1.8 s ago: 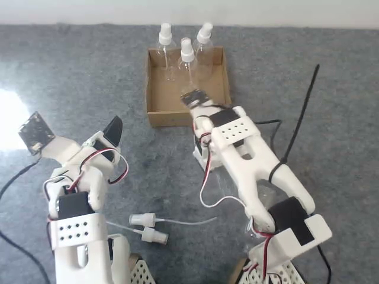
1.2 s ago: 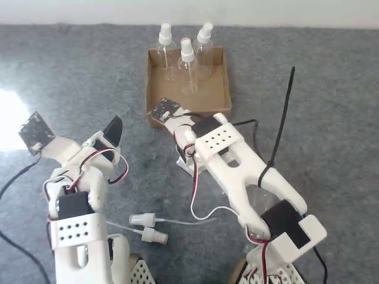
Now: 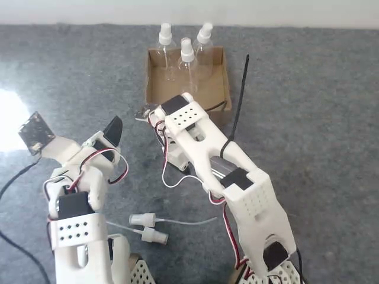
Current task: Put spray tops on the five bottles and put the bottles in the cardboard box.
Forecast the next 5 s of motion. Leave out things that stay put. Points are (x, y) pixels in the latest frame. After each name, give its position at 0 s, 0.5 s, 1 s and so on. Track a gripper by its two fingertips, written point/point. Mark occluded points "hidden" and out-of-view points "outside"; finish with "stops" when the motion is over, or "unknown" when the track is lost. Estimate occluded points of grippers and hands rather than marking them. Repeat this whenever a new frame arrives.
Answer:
clear plastic bottle: (211, 164) (210, 161) (210, 152) (213, 146) (225, 147) (237, 148) (243, 146) (248, 143) (250, 141) (253, 141) (254, 141)
left gripper: (113, 120)/(117, 116) (113, 120)/(117, 116) (113, 120)/(117, 116) (113, 121)/(118, 116) (110, 124)/(119, 119) (102, 137)/(124, 132) (106, 161)/(139, 162) (117, 180)/(151, 191) (126, 191)/(154, 207) (132, 200)/(154, 218) (135, 203)/(153, 225)
right gripper: (195, 175)/(217, 151) (194, 170)/(213, 148) (192, 161)/(213, 138) (195, 153)/(218, 132) (207, 149)/(233, 133) (219, 147)/(248, 135) (226, 144)/(255, 134) (230, 140)/(260, 131) (234, 138)/(263, 131) (237, 138)/(266, 131) (237, 138)/(267, 131)

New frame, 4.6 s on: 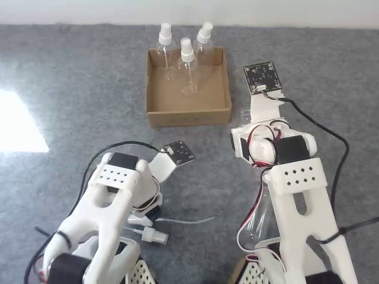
white spray top with tube: (152, 220) (151, 220) (149, 220) (148, 221) (149, 219) (150, 213) (143, 200) (134, 179) stops
white spray top with tube: (146, 234) (145, 234) (145, 235) (145, 236) (145, 234) (140, 227) (133, 219) (131, 216) stops
left gripper: (134, 202)/(154, 221) (135, 204)/(152, 227) (136, 206)/(151, 233) (138, 210)/(151, 240) (146, 216)/(158, 242) (150, 213)/(158, 228) (139, 196)/(145, 206) (119, 168)/(128, 179) (123, 178)/(139, 196) (127, 189)/(146, 207) (129, 195)/(148, 212)

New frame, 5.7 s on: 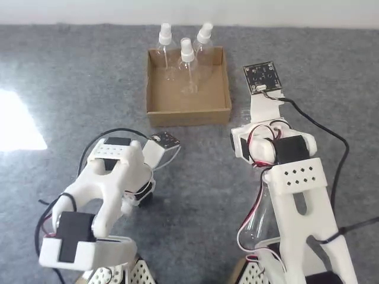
clear plastic bottle: (254, 141) (254, 141) (254, 141) (254, 141) (254, 141) (254, 141) (254, 141) (254, 141) (251, 142) (236, 145) (224, 153)
white spray top with tube: (123, 212) (115, 218) (115, 219) (112, 219) (111, 216) (111, 212) (111, 195) (110, 175) (109, 160) (113, 150) (118, 140)
left gripper: (129, 193)/(145, 206) (123, 182)/(138, 195) (122, 191)/(142, 208) (117, 200)/(135, 215) (117, 200)/(132, 212) (119, 198)/(129, 207) (118, 180)/(128, 188) (115, 160)/(126, 166) (110, 144)/(121, 148) (109, 133)/(121, 135) (111, 121)/(124, 122)
right gripper: (237, 138)/(267, 131) (237, 138)/(267, 131) (237, 138)/(267, 131) (237, 138)/(267, 131) (237, 138)/(267, 131) (237, 138)/(267, 131) (237, 138)/(267, 131) (237, 138)/(267, 131) (234, 140)/(264, 132) (219, 145)/(248, 133) (207, 153)/(234, 139)

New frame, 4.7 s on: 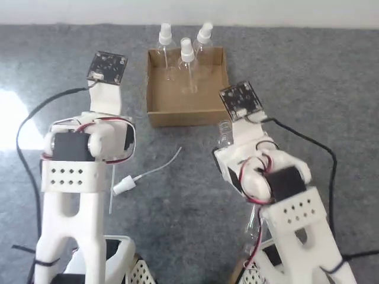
clear plastic bottle: (233, 149) (219, 157) (209, 159) (199, 163) (190, 169) (181, 175) (175, 179) (175, 179) (174, 177) (175, 170) (180, 164)
white spray top with tube: (115, 144) (120, 137) (120, 120) (115, 109) (108, 102) (113, 105) (122, 113) (127, 118) (141, 125) (156, 131) (163, 135)
left gripper: (109, 127)/(121, 128) (112, 117)/(125, 118) (108, 100)/(124, 99) (101, 90)/(119, 86) (88, 85)/(108, 79) (91, 88)/(111, 82) (99, 95)/(120, 90) (103, 100)/(124, 95) (122, 106)/(142, 103) (143, 111)/(162, 112) (149, 115)/(168, 117)
right gripper: (216, 149)/(244, 136) (201, 155)/(227, 141) (191, 157)/(216, 142) (182, 162)/(206, 145) (173, 168)/(196, 150) (163, 175)/(186, 155) (158, 179)/(179, 157) (158, 179)/(179, 157) (157, 178)/(179, 156) (156, 172)/(178, 149) (159, 171)/(179, 142)

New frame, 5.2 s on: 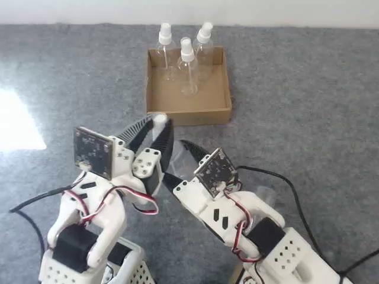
clear plastic bottle: (182, 162) (182, 164) (181, 163) (181, 165) (186, 161) (192, 155) (194, 150) (194, 151) (193, 149) (193, 140) (194, 131)
white spray top with tube: (166, 137) (170, 147) (170, 150) (169, 151) (179, 146) (190, 147) (199, 152) (199, 154) (200, 153) (200, 143) (200, 133)
left gripper: (152, 116)/(171, 118) (162, 120)/(193, 128) (137, 114)/(176, 120) (109, 105)/(149, 102) (108, 101)/(145, 94) (132, 106)/(166, 107) (160, 114)/(193, 125) (156, 115)/(188, 124) (118, 105)/(150, 104) (113, 105)/(145, 101) (108, 105)/(139, 99)
right gripper: (160, 172)/(180, 140) (162, 172)/(184, 141) (159, 166)/(182, 142) (158, 166)/(182, 144) (165, 159)/(190, 139) (171, 157)/(196, 134) (174, 162)/(197, 134) (173, 160)/(195, 136) (174, 154)/(200, 135) (175, 145)/(201, 127) (175, 137)/(202, 118)

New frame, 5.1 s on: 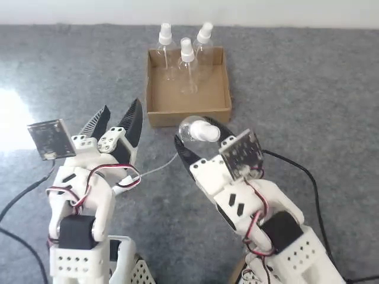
clear plastic bottle: (194, 130) (185, 120) (181, 98) (172, 83) (169, 85) (166, 87) (160, 90) (159, 92) stops
white spray top with tube: (200, 131) (188, 114) (180, 88) (170, 72) (167, 74) (165, 76) (158, 79) (157, 80) (159, 81) stops
left gripper: (107, 105)/(138, 98) (99, 106)/(130, 98) (76, 106)/(104, 91) (76, 106)/(104, 91) (73, 101)/(101, 86) stops
right gripper: (175, 135)/(202, 117) (164, 122)/(194, 104) (161, 96)/(190, 82) (156, 82)/(182, 70) (154, 84)/(180, 73) (152, 85)/(178, 75) (145, 90)/(171, 78) (145, 93)/(171, 79) (146, 95)/(172, 80) stops

